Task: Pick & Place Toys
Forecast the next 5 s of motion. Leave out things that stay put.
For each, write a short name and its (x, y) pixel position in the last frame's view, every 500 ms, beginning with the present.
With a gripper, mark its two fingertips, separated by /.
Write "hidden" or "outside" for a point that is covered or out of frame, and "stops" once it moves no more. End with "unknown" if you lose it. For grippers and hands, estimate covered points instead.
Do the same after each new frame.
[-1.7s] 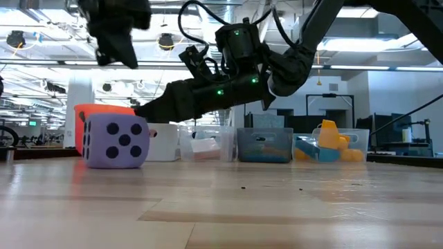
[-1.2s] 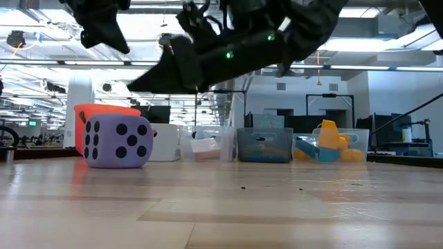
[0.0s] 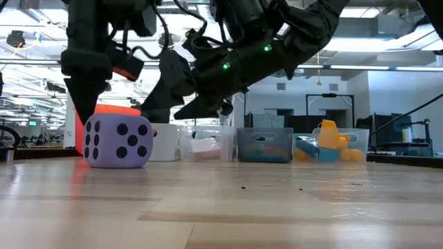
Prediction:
purple plush die: (118, 140) (123, 141) (128, 141) (134, 141) (142, 141) (144, 141) (144, 141) (146, 141) stops
robot's left gripper: (86, 125)/(86, 125) (96, 114)/(96, 114) (81, 138)/(81, 138) (88, 146)/(88, 146) (109, 142)/(109, 142) (104, 144)/(104, 144) (105, 147)/(105, 147) (124, 143)/(124, 143) (84, 153)/(84, 153) (108, 147)/(108, 147) (114, 146)/(114, 146)
robot's right gripper: (145, 109)/(175, 118) (147, 106)/(180, 116) (141, 94)/(176, 105) (146, 106)/(184, 116) (155, 119)/(192, 125) (173, 141)/(202, 133) (170, 144)/(197, 137) (164, 145)/(189, 138) (181, 169)/(198, 154) (180, 168)/(200, 157) (176, 164)/(198, 163)

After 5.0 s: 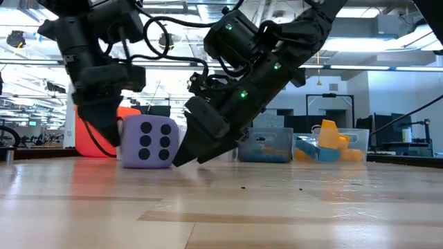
purple plush die: (149, 141) (159, 141) (168, 142) (178, 142) (177, 125) (175, 108) (174, 91) (171, 72) (169, 57) (169, 53) (169, 50)
robot's left gripper: (114, 146)/(114, 146) (137, 138)/(137, 138) (156, 130)/(156, 130) (156, 131)/(156, 131) (166, 123)/(166, 123) (165, 123)/(165, 123) (173, 75)/(173, 75) (171, 50)/(171, 50) (169, 41)/(169, 41) (172, 32)/(172, 32) (177, 17)/(177, 17)
robot's right gripper: (176, 164)/(198, 163) (173, 161)/(194, 160) (177, 163)/(197, 159) (178, 160)/(200, 155) (171, 151)/(198, 151) (174, 145)/(203, 140) (155, 105)/(186, 116) (148, 74)/(179, 91) (148, 65)/(178, 83) (147, 62)/(177, 82) (146, 55)/(175, 77)

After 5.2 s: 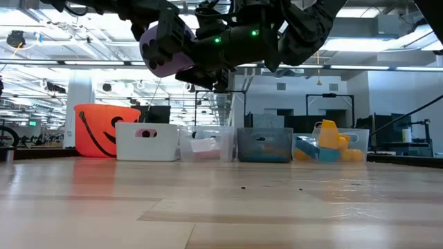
purple plush die: (168, 50) (172, 59) (175, 68) (173, 79) (168, 92) (163, 103) hidden hidden hidden hidden hidden
robot's left gripper: (178, 13)/(178, 13) outside (140, 9)/(140, 9) (139, 21)/(139, 21) (140, 22)/(140, 22) (140, 22)/(140, 22) (140, 20)/(140, 20) (129, 21)/(129, 21) (122, 4)/(122, 4) outside (99, 24)/(99, 24)
robot's right gripper: (146, 56)/(175, 77) (150, 62)/(178, 81) (159, 77)/(184, 89) (162, 83)/(184, 94) (165, 85)/(186, 95) (167, 86)/(186, 97) (152, 76)/(172, 89) (181, 34)/(202, 32) (299, 42)/(305, 47) (313, 38)/(299, 67) (310, 93)/(304, 108)

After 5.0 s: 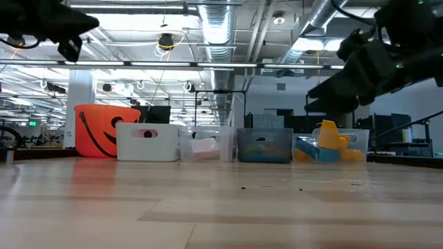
robot's left gripper: (99, 24)/(99, 24) (105, 45)/(105, 45) stops
robot's right gripper: (310, 93)/(304, 108) (296, 100)/(290, 118) (279, 106)/(275, 124) (317, 54)/(305, 79) (329, 31)/(317, 62) (347, 45)/(331, 71) (382, 40)/(346, 64) (383, 36)/(347, 68) stops

